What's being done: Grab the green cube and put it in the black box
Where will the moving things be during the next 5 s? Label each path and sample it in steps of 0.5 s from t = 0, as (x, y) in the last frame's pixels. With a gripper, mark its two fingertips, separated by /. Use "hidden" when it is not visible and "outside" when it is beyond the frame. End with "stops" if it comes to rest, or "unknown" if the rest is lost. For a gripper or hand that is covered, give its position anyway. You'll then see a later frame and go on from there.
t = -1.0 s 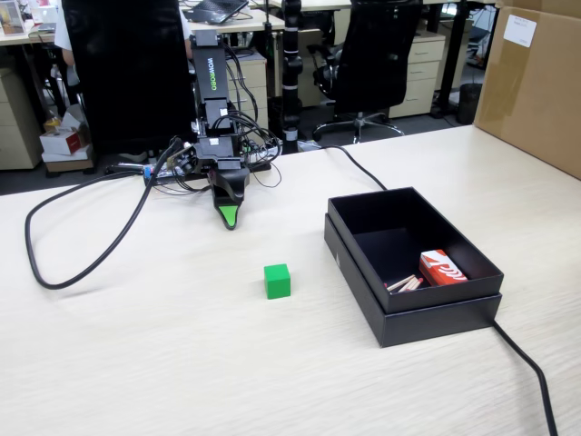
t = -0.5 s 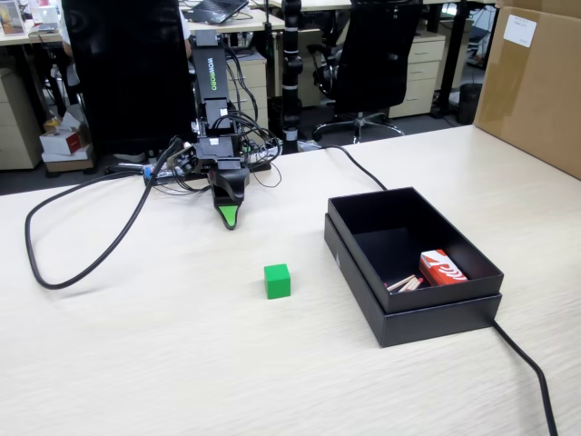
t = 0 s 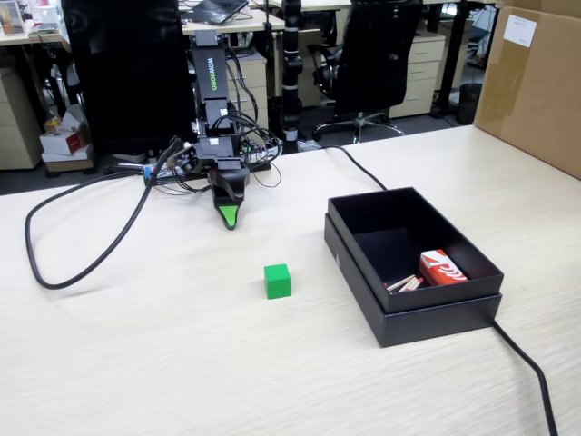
green cube: (277, 282) (277, 282) (277, 282) (277, 282) (277, 282) (277, 282) (277, 282) (277, 282) (293, 232) (333, 201) (377, 210)
black robot gripper: (231, 228)/(239, 203) (231, 228)/(239, 203) (232, 227)/(240, 205) (243, 224)/(249, 214) (262, 235)/(265, 238) (273, 272)/(278, 281) (275, 280)/(281, 292) (276, 282)/(281, 296) (291, 234)/(298, 246) (329, 205)/(342, 213) (370, 213)/(394, 216)

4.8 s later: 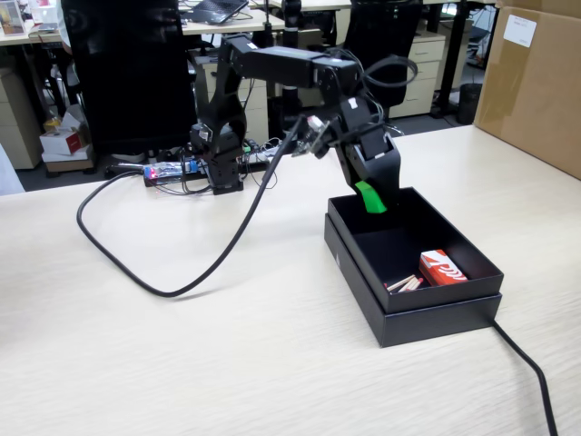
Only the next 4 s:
green cube: (379, 198) (374, 228) (371, 245) stops
black robot gripper: (371, 203)/(393, 208) (368, 228)/(395, 228) (364, 228)/(396, 223) (324, 204)/(348, 193) (250, 209)/(258, 196) (248, 219)/(255, 206) (245, 225)/(251, 204) stops

